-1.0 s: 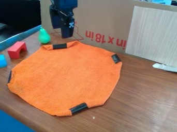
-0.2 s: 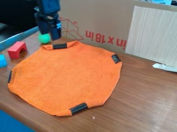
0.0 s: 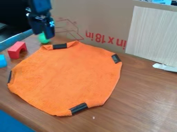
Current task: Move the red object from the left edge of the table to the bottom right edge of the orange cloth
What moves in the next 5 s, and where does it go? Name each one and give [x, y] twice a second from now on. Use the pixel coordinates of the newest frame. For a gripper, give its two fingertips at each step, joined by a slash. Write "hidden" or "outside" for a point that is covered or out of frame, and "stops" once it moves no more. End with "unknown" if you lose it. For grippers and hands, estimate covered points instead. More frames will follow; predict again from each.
red arch block: [17, 50] [17, 50] [17, 50] [17, 50] [17, 50] [17, 50] [17, 50] [20, 50] [29, 46] [49, 48] [60, 51]
black robot gripper: [50, 38]/[38, 34] [37, 41]/[24, 37] [25, 40]/[12, 36] [19, 44]/[5, 41] [20, 47]/[6, 44] [22, 48]/[8, 45] [24, 52]/[10, 48] [23, 51]/[14, 48] [32, 47]/[23, 44] [52, 49]/[44, 45] [62, 52]/[56, 48]

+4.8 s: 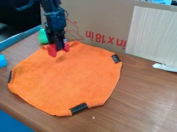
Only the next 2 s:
red arch block: [58, 48] [64, 54] [71, 67] [74, 79] [73, 89]
black robot gripper: [60, 50]/[54, 46] [65, 56]/[60, 51] [71, 69]/[67, 63] [74, 83]/[71, 76] [72, 93]/[70, 86]

